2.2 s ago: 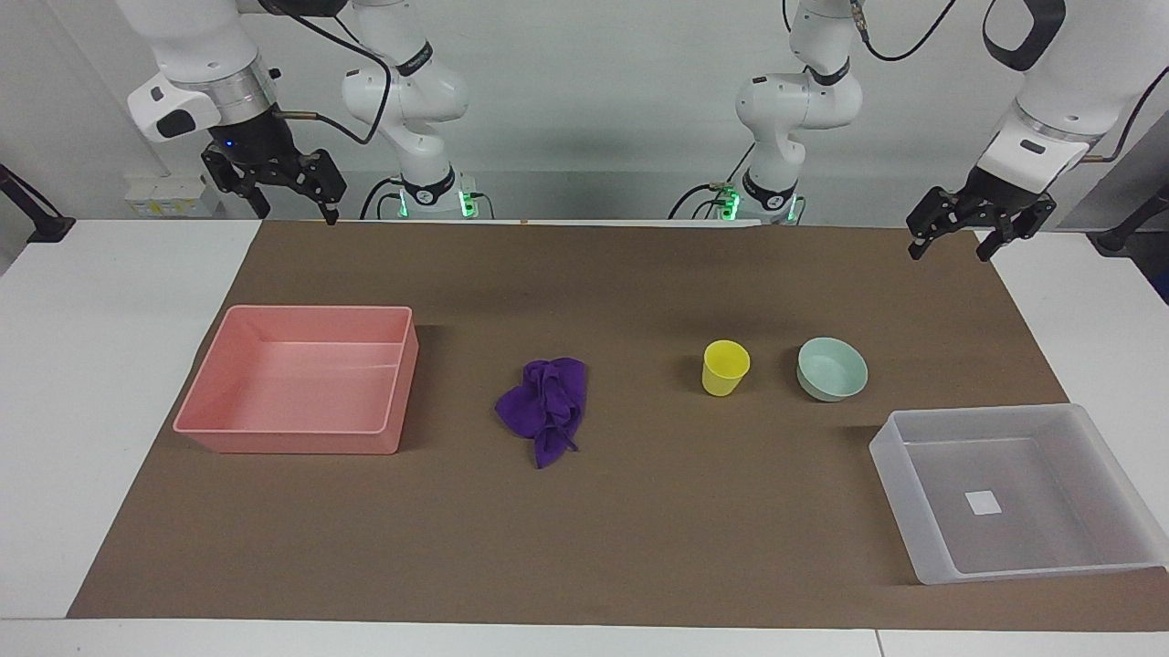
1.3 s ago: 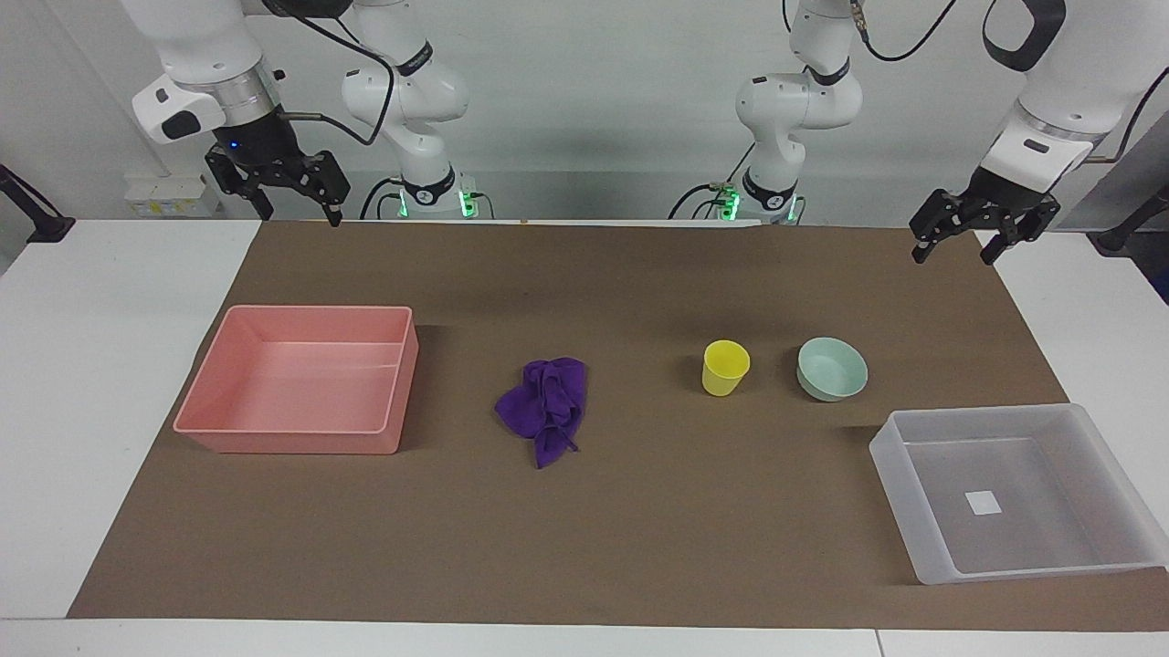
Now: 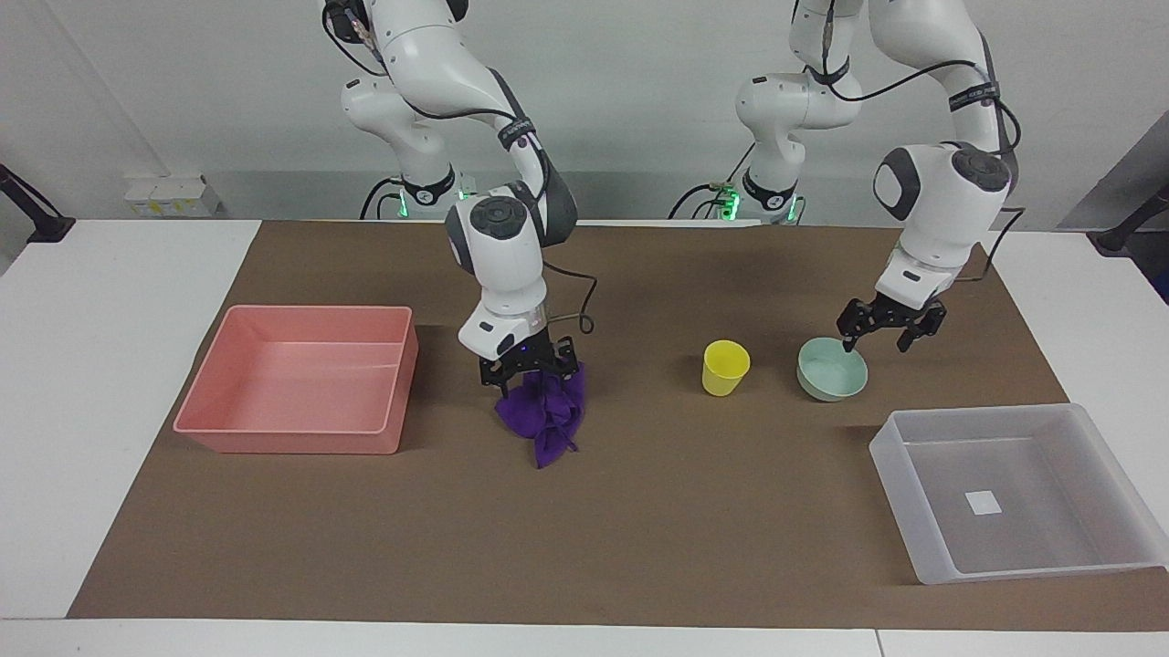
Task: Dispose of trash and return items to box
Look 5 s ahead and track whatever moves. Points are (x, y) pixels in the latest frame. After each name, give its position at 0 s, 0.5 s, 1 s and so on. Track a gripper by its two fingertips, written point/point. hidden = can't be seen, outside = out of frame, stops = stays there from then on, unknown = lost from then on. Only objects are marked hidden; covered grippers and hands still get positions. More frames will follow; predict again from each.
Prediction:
purple cloth: (544, 405) (544, 405) (537, 410) (519, 383) (469, 351) (376, 352) (314, 372) (330, 383) stops
pale green bowl: (831, 369) (831, 369) (824, 367) (866, 360) (941, 391) (985, 455) (988, 497) (983, 503) stops
robot's left gripper: (849, 352)/(899, 351) (832, 367)/(878, 366) (848, 371)/(856, 371) (887, 353)/(888, 353) (985, 386)/(987, 386) (1031, 461)/(1032, 460) (1022, 493)/(1024, 493) (1011, 498)/(1021, 497) (1000, 484)/(1056, 479) (895, 395)/(954, 395) (788, 373)/(841, 374)
robot's right gripper: (508, 395)/(560, 388) (516, 404)/(564, 394) (531, 406)/(541, 404) (520, 375)/(525, 374) (479, 325)/(484, 325) (357, 325)/(362, 325) (292, 353)/(296, 354) (315, 373)/(319, 374) (292, 371)/(331, 376) (277, 318)/(336, 322) (249, 251)/(313, 257)

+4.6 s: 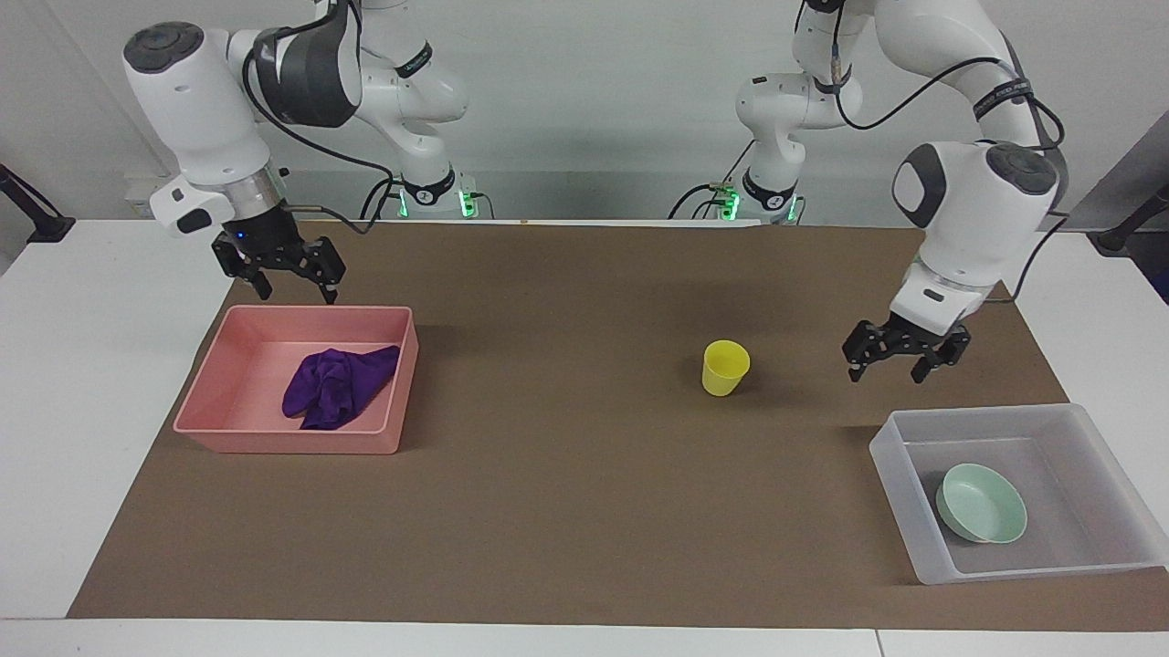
yellow cup: (725, 367) (725, 367) (725, 367) (744, 372) (844, 390) (981, 422) (989, 461) (984, 483) stops
robot's left gripper: (857, 378)/(915, 379) (769, 373)/(821, 374) (729, 371)/(768, 373) (751, 378)/(752, 378) (861, 386)/(863, 386) (1012, 415)/(1014, 415) (1025, 466)/(1026, 466) (1006, 483)/(1008, 483) (992, 482)/(1022, 479) (932, 413)/(995, 417) (891, 310)/(955, 316)
robot's right gripper: (270, 296)/(330, 300) (242, 235)/(306, 241) (242, 231)/(306, 237) (241, 231)/(305, 237) (241, 231)/(304, 237) (248, 225)/(313, 230) (251, 224)/(315, 229) stops

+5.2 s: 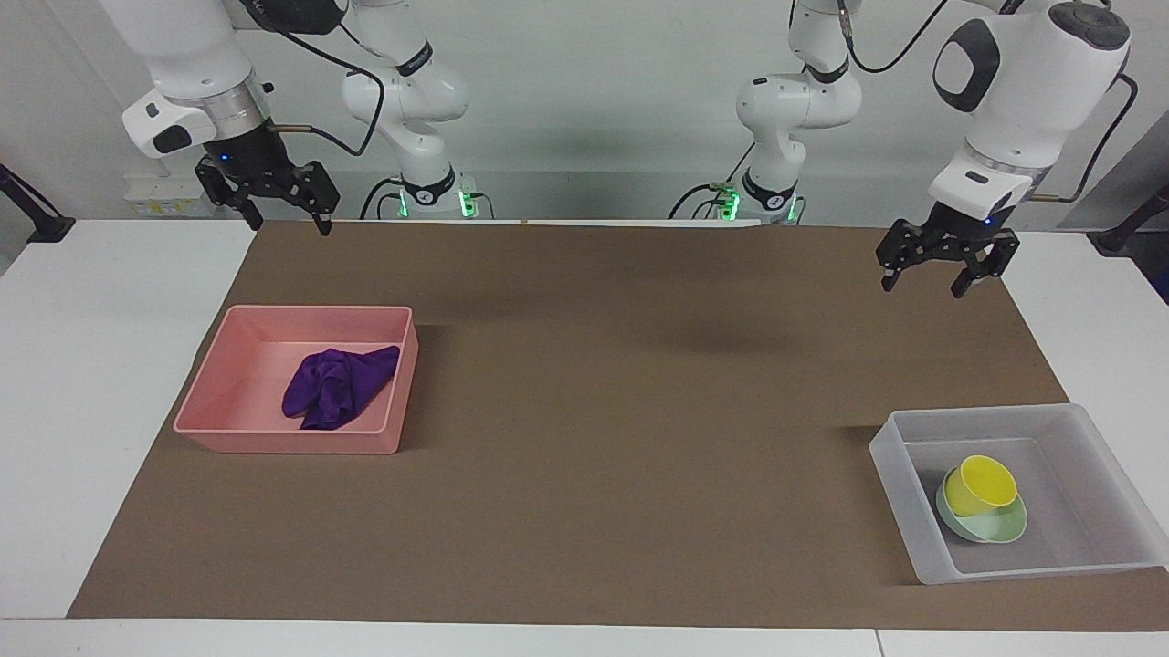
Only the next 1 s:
robot's left gripper: (891, 287)/(956, 293) (915, 260)/(983, 264) (913, 266)/(979, 267)

